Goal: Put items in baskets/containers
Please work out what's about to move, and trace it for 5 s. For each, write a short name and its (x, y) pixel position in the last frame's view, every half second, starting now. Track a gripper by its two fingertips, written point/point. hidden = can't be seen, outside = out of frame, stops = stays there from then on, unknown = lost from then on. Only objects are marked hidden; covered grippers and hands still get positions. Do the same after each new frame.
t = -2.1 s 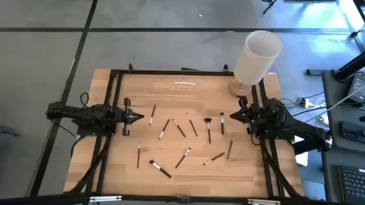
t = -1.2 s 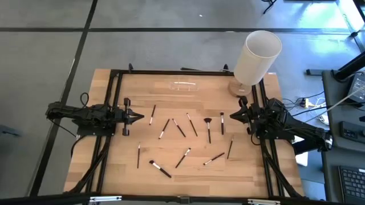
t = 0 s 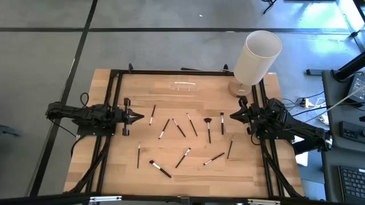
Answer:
robot's left gripper: (144, 116)/(144, 117) (144, 116)/(144, 117) (144, 116)/(144, 117) (144, 117)/(144, 118) (144, 117)/(144, 117) (143, 107)/(143, 107) (141, 105)/(141, 105) (139, 97)/(139, 97) (148, 98)/(148, 98) (149, 93)/(149, 93) (149, 91)/(149, 91)
robot's right gripper: (230, 117)/(230, 116) (230, 118)/(230, 116) (230, 118)/(230, 116) (231, 114)/(231, 113) (231, 101)/(231, 100) (230, 99)/(230, 99) (230, 99)/(230, 98) (233, 104)/(234, 103) (224, 114)/(228, 112) (222, 120)/(226, 119) (220, 122)/(225, 120)

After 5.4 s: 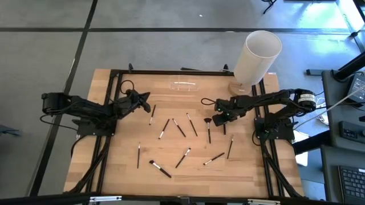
flat makeup brush: (224, 124) (224, 122) (205, 93) (196, 71) (193, 76) (193, 79) stops
robot's left gripper: (150, 93)/(150, 93) (151, 94)/(151, 94) (151, 95)/(152, 95) (150, 93)/(150, 93) (150, 93)/(150, 93) (150, 93)/(150, 93) (150, 94)/(150, 94) (155, 93)/(155, 93) (162, 97)/(162, 97) stops
robot's right gripper: (223, 124)/(227, 123) (223, 122)/(225, 121) (199, 89)/(201, 88) (191, 67)/(193, 65) (190, 72)/(191, 71) (189, 75)/(193, 72) (203, 89)/(206, 87) (209, 122)/(213, 120) (206, 131)/(212, 127) (211, 130)/(216, 126) (216, 125)/(217, 124)

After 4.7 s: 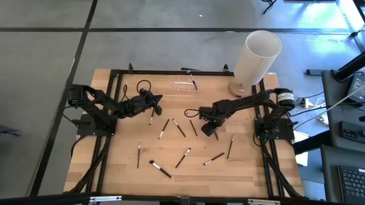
fan makeup brush: (213, 128) (216, 126) (201, 113) (188, 77) (191, 74) (191, 78) stops
robot's left gripper: (162, 96)/(163, 96) (163, 98)/(164, 98) (163, 97)/(163, 97) (162, 98)/(162, 98) (162, 98)/(162, 98) (162, 98)/(162, 99) (163, 102)/(164, 103) (169, 113)/(170, 115) (168, 114)/(169, 116) (162, 110)/(163, 111) (160, 111)/(161, 112)
robot's right gripper: (214, 128)/(217, 125) (216, 125)/(217, 124) (200, 112)/(201, 112) (184, 75)/(184, 74) (190, 71)/(191, 70) (190, 76)/(192, 74) (188, 81)/(190, 78) (194, 110)/(195, 107) (183, 131)/(183, 128) (170, 135)/(170, 131) (156, 152)/(156, 148)

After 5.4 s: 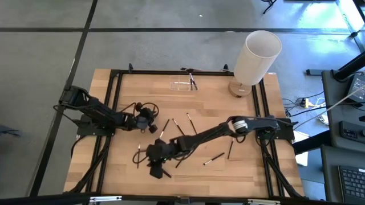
thick powder brush: (160, 169) (161, 168) (163, 165) (168, 158) (167, 150) (166, 132) (163, 94) hidden hidden (190, 77) (191, 76)
thin eyeshadow brush: (183, 158) (183, 158) hidden hidden (189, 150) stops
robot's left gripper: (157, 112)/(157, 113) (158, 113)/(159, 114) (158, 115)/(158, 116) (156, 115)/(157, 116) (157, 116)/(157, 118) (157, 118)/(158, 119) (155, 120)/(156, 122) (154, 122)/(155, 124) (154, 120)/(155, 121) (156, 112)/(157, 114) (158, 112)/(159, 113)
robot's right gripper: (147, 166)/(148, 161) (153, 170)/(155, 162) (163, 166)/(165, 160) (168, 159)/(169, 157) (165, 149)/(166, 147) (183, 109)/(185, 107) (177, 89)/(178, 87) (162, 94)/(163, 92) (168, 79)/(169, 77) (187, 74)/(189, 73) (189, 74)/(191, 72)

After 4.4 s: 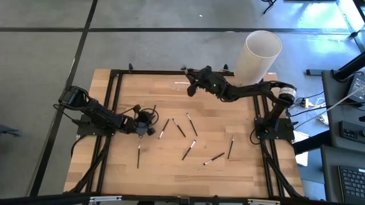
robot's left gripper: (155, 114)/(156, 115) (157, 111)/(158, 112) (159, 114)/(160, 116) (160, 123)/(160, 124) (169, 122)/(169, 125) (164, 128)/(163, 133) (165, 129)/(161, 131) (164, 125)/(161, 124) (166, 123)/(162, 123) (167, 116)/(168, 120) (153, 112)/(154, 113)
robot's right gripper: (185, 75)/(187, 73) (189, 74)/(190, 72) (190, 75)/(194, 71) (190, 82)/(193, 79) (192, 102)/(193, 99) (201, 107)/(202, 104) (202, 108)/(203, 106) (202, 108)/(203, 106) (202, 108)/(204, 106) (200, 107)/(202, 105) (176, 120)/(177, 118)

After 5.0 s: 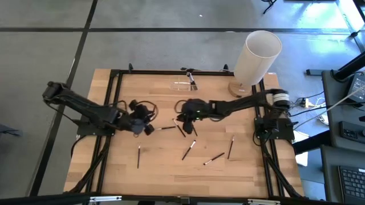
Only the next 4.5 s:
thin eyeshadow brush: (164, 128) (164, 128) (164, 129) (165, 129) (164, 127) (161, 112) (167, 91) (175, 78) (179, 79) (183, 80)
robot's left gripper: (153, 112)/(154, 113) (147, 112)/(148, 114) (146, 113)/(147, 114) (146, 114)/(147, 115) (146, 114)/(147, 115) (146, 115)/(147, 116) (143, 117)/(144, 118) (142, 113)/(143, 115) stops
robot's right gripper: (176, 120)/(177, 118) (163, 129)/(163, 127) (162, 132)/(161, 129) (166, 129)/(166, 128) (163, 126)/(163, 125) (160, 111)/(160, 110) (161, 88)/(161, 87) (179, 72)/(180, 71) (180, 74)/(181, 73) (181, 73)/(183, 71)

